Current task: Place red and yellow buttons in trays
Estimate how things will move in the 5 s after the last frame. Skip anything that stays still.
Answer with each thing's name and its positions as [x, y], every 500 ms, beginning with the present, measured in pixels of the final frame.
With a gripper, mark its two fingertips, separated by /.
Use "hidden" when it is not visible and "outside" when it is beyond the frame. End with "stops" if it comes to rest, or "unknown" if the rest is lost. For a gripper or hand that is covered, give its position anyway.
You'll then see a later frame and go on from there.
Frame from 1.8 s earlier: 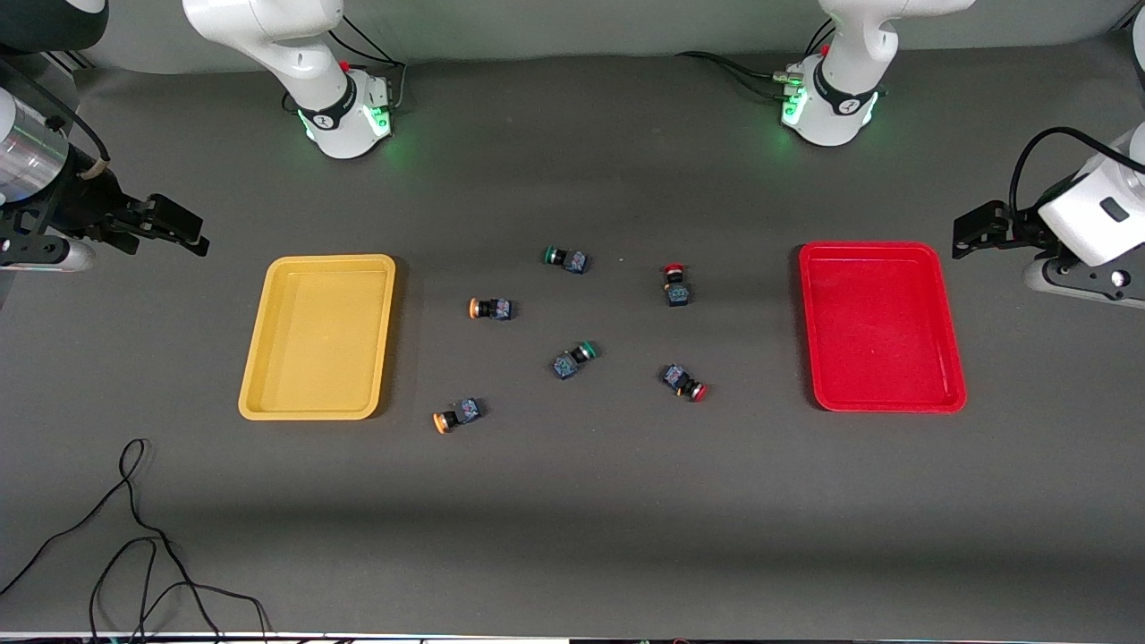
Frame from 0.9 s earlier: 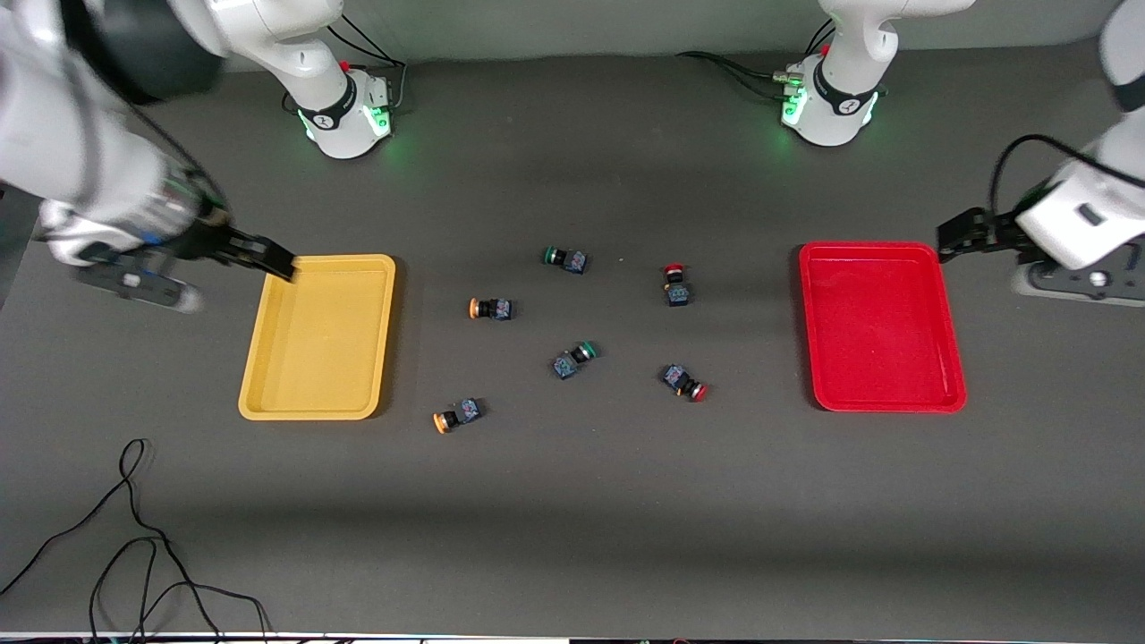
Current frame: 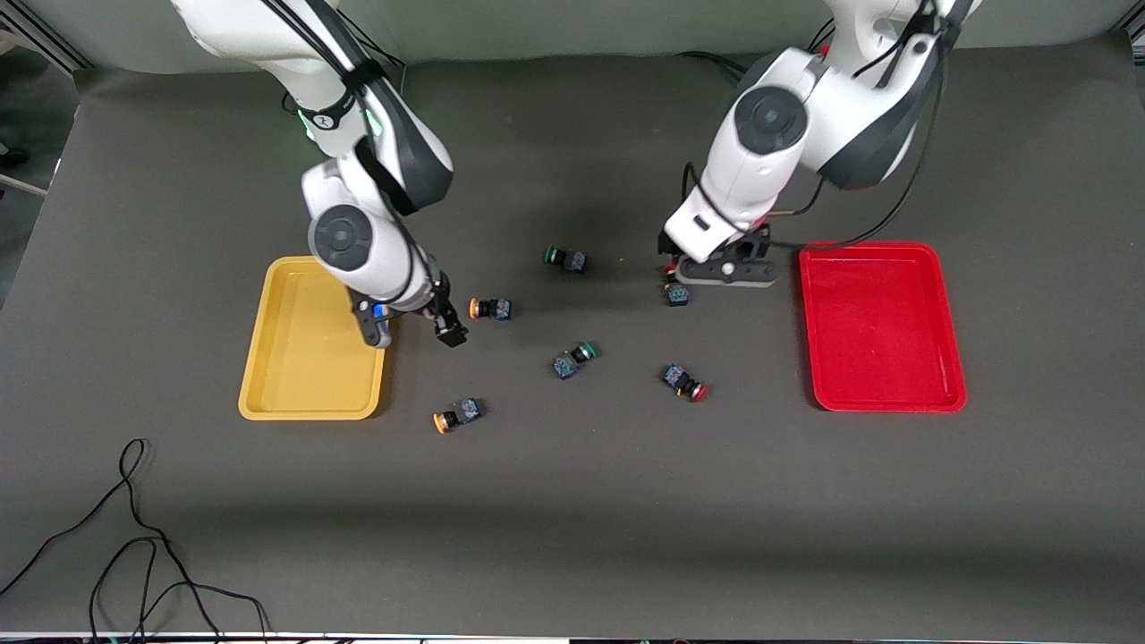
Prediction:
yellow push button: [490, 308] [490, 308] [490, 308] [457, 301] [380, 298] [342, 304] [340, 308] [340, 308] [340, 308] hidden hidden
yellow push button: [458, 415] [458, 415] [458, 415] [458, 415] [458, 415] [458, 415] [458, 415] [458, 415] [458, 417] [413, 409] [362, 396]
red push button: [676, 284] hidden hidden hidden [751, 272] [857, 288] [873, 310] [848, 318] stops
robot's left gripper: [677, 260]/[733, 262] [659, 291]/[707, 292] [659, 295]/[702, 290] [669, 295]/[688, 292] [696, 295]/[718, 291] [873, 292]/[899, 290] [855, 327]/[876, 327] [846, 327]/[886, 328] [870, 335]/[927, 335] [718, 354]/[768, 332] [675, 393]/[706, 355]
robot's right gripper: [443, 285]/[461, 331] [485, 278]/[500, 318] [487, 288]/[498, 319] [473, 292]/[481, 312] [372, 283]/[383, 302] [324, 291]/[339, 315] [319, 313]/[345, 351] [423, 375]/[448, 416] [450, 395]/[472, 431] [445, 402]/[456, 420] [326, 369]/[341, 385]

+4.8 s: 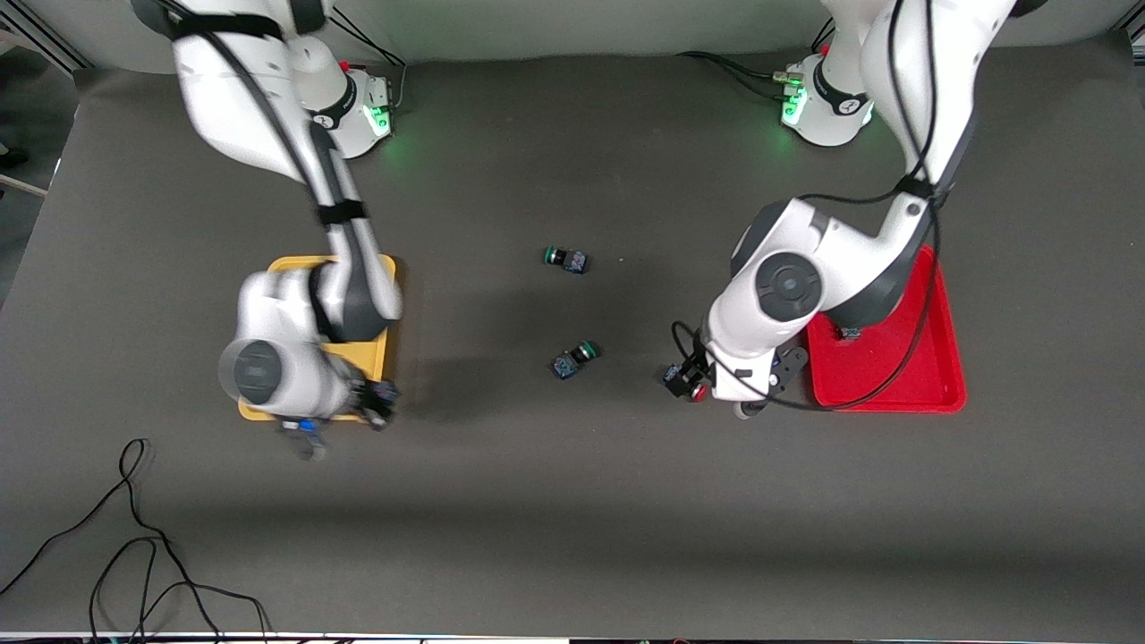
yellow push button: [374, 401] [344, 389] [314, 377] stops
red push button: [683, 381] hidden hidden hidden hidden [932, 320] [920, 320] [909, 320] stops
robot's left gripper: [679, 383]/[716, 347] [667, 396]/[697, 361] [670, 388]/[685, 370] [681, 388]/[698, 373] [839, 330]/[865, 323] [937, 310]/[961, 308] [898, 309]/[919, 309] [939, 315]/[994, 314] [1003, 293]/[1075, 294] [954, 259]/[1032, 265] [945, 252]/[1022, 259]
robot's right gripper: [375, 389]/[389, 406] [310, 361]/[325, 375] [279, 355]/[311, 385] [208, 327]/[244, 360] [126, 251]/[180, 262] [107, 235]/[175, 236] [117, 243]/[184, 243] stops

